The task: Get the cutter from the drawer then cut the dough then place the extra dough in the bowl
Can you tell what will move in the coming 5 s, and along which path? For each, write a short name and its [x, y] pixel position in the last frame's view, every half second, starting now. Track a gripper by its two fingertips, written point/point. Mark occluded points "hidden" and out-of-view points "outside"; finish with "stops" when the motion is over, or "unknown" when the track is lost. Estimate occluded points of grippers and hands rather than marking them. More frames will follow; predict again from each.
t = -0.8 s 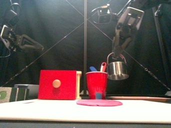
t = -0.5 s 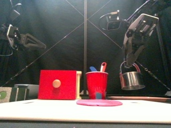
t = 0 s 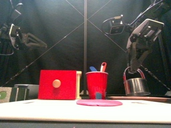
metal round cutter: [136, 84] [137, 90] [135, 92] stops
robot's left gripper: [42, 44]/[42, 41] [42, 44]/[42, 42] [42, 44]/[42, 42] [46, 47]/[47, 45] [50, 51]/[52, 50] [57, 60]/[58, 60] [68, 72]/[69, 72] [66, 75]/[67, 76] stops
robot's right gripper: [133, 66]/[132, 67] [136, 70]/[131, 74] [133, 65]/[128, 71] [104, 45]/[101, 53] [71, 51]/[71, 58] [61, 60]/[64, 66] [61, 65]/[61, 65] [55, 74]/[55, 74] [54, 79]/[54, 79] [53, 82]/[54, 82] [55, 82]/[55, 83]

